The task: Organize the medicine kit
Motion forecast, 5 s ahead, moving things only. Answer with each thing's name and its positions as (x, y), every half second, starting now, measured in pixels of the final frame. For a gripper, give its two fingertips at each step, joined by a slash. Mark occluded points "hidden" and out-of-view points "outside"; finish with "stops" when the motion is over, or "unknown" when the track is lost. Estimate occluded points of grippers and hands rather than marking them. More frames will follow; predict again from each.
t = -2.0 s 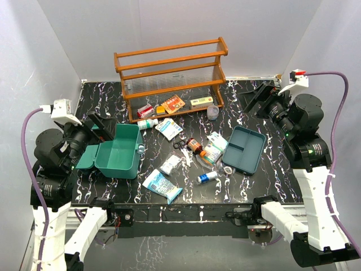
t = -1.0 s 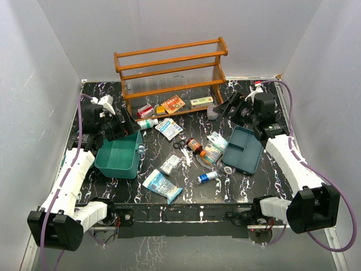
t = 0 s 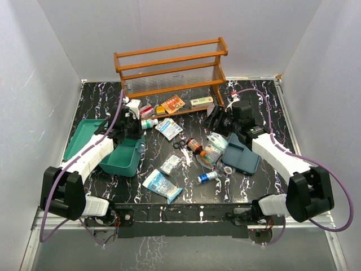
brown bottle with orange cap: (196, 147) (196, 147) (196, 147) (196, 147) (195, 146) (193, 144) (185, 137) (171, 127) (158, 118) (156, 120) (161, 123)
robot's left gripper: (142, 132)/(143, 133) (138, 138)/(140, 138) (136, 139)/(148, 143) (134, 131)/(149, 134) (133, 130)/(150, 133) (133, 129)/(149, 132) (136, 123)/(151, 124) (145, 118)/(158, 120) (153, 122)/(164, 123) (154, 120)/(161, 120) (163, 125)/(169, 127)
robot's right gripper: (201, 125)/(210, 128) (200, 131)/(210, 133) (196, 144)/(208, 144) (189, 148)/(201, 144) (189, 145)/(200, 140) (188, 141)/(195, 137) (175, 109)/(181, 112) (170, 107)/(172, 115) (157, 113)/(160, 121) (155, 112)/(160, 125) (172, 107)/(181, 111)

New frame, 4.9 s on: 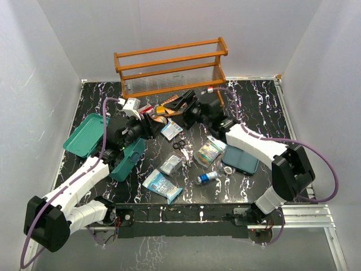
brown bottle with orange cap: (160, 121) (172, 134) (175, 135) (178, 137) (177, 136) (173, 134) (161, 133) (131, 135) (125, 145) (130, 148) (131, 147)
robot's left gripper: (158, 123)/(164, 124) (169, 136)/(174, 138) (175, 138)/(178, 139) (176, 138)/(180, 138) (177, 137)/(180, 136) (171, 134)/(177, 130) (166, 130)/(171, 127) (129, 127)/(136, 123) (118, 143)/(126, 138) (127, 149)/(133, 143) (130, 152)/(139, 143)
robot's right gripper: (165, 105)/(172, 118) (180, 127)/(188, 116) (180, 145)/(183, 126) (177, 146)/(179, 136) (173, 143)/(176, 131) (169, 139)/(174, 130) (164, 138)/(175, 125) (174, 135)/(188, 126) (176, 144)/(190, 140) (177, 142)/(191, 141) (183, 134)/(200, 136)

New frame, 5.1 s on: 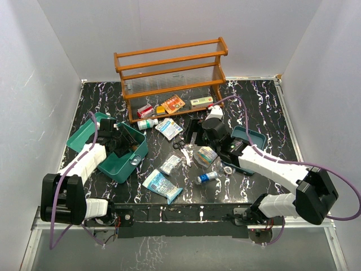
white bottle with green label: (147, 124) (147, 124) (147, 124) (147, 124) (147, 124) (147, 124) (147, 124) (147, 124) (148, 124) (156, 128) (171, 124)
flat white sachet with blue print: (169, 129) (169, 129) (169, 129) (169, 129) (169, 129) (169, 129) (168, 129) (165, 129) (166, 128) (176, 129) (177, 129)
robot's left gripper: (129, 150)/(137, 143) (128, 153)/(135, 145) (131, 151)/(134, 145) (129, 150)/(135, 140) (116, 132)/(126, 122) (112, 127)/(125, 118) (107, 128)/(122, 121) (108, 130)/(123, 123) (110, 132)/(125, 124) (118, 128)/(134, 123) (137, 123)/(150, 120)
robot's right gripper: (184, 134)/(201, 135) (182, 136)/(199, 132) (182, 134)/(200, 129) (177, 131)/(194, 129) (171, 120)/(184, 125) (167, 119)/(173, 128) (157, 122)/(160, 131) (156, 121)/(159, 129) (156, 120)/(157, 126) (165, 122)/(167, 127) (174, 114)/(179, 116)

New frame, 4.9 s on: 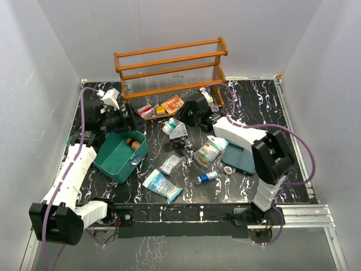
white bottle with green label: (171, 125) (170, 125) (167, 130) (164, 136) (162, 137) (142, 128) (124, 142) (127, 151) stops
robot's left gripper: (133, 124)/(147, 121) (160, 122)/(168, 119) (162, 130)/(169, 129) (164, 131)/(169, 131) (162, 131)/(166, 131) (136, 125)/(143, 121) (117, 144)/(122, 136) (123, 153)/(126, 145) (127, 157)/(129, 147) (124, 153)/(129, 140) (115, 150)/(123, 137)
robot's right gripper: (175, 116)/(179, 119) (169, 117)/(173, 115) (166, 120)/(170, 119) (162, 124)/(166, 123) (160, 119)/(169, 119) (181, 105)/(193, 109) (192, 113)/(205, 116) (192, 115)/(205, 117) (193, 115)/(207, 116) (194, 114)/(208, 116) (195, 113)/(209, 115)

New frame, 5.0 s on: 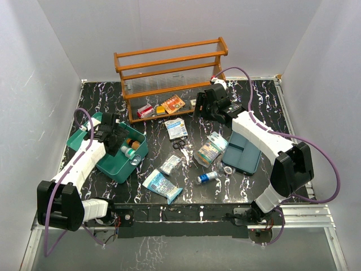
blue and white plastic pouch: (162, 186) (162, 186) (162, 186) (162, 186) (162, 186) (162, 186) (161, 187) (161, 188) (162, 175) (161, 167) (159, 160)
robot's left gripper: (116, 148)/(124, 136) (115, 146)/(125, 135) (113, 130)/(130, 119) (118, 124)/(136, 115) (120, 117)/(137, 109) (122, 116)/(138, 107) (123, 117)/(139, 109) (121, 119)/(138, 110) (118, 116)/(135, 108) (138, 126)/(151, 125) (147, 139)/(155, 143)
robot's right gripper: (195, 113)/(209, 115) (199, 114)/(213, 118) (209, 134)/(219, 138) (188, 151)/(199, 151) (170, 181)/(175, 176) (170, 185)/(174, 181) (168, 185)/(173, 179) (163, 186)/(169, 180) (166, 180)/(167, 179) (165, 154)/(167, 152) (163, 153)/(164, 151)

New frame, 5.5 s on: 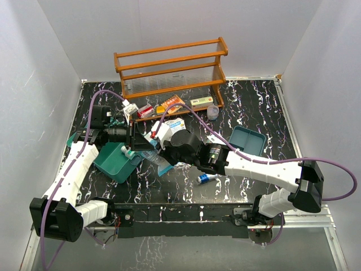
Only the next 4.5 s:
blue and white plastic pouch: (156, 155) (148, 146) (116, 138) (115, 146) (121, 155) (121, 161) (125, 158) (126, 156) (121, 159) (117, 161)
robot's left gripper: (153, 146)/(154, 147) (142, 135)/(143, 136) (105, 128)/(108, 128) (108, 137)/(111, 137) (122, 150)/(124, 149) (120, 155)/(123, 155) (128, 153)/(131, 152) (132, 157)/(134, 156) (117, 160)/(133, 156) (108, 150)/(119, 146)
robot's right gripper: (159, 152)/(160, 151) (155, 152)/(170, 142) (137, 145)/(152, 144) (145, 138)/(157, 140) (149, 137)/(159, 137) (147, 137)/(162, 135) (145, 121)/(159, 118) (150, 120)/(164, 116) (155, 121)/(168, 117) (156, 124)/(170, 120)

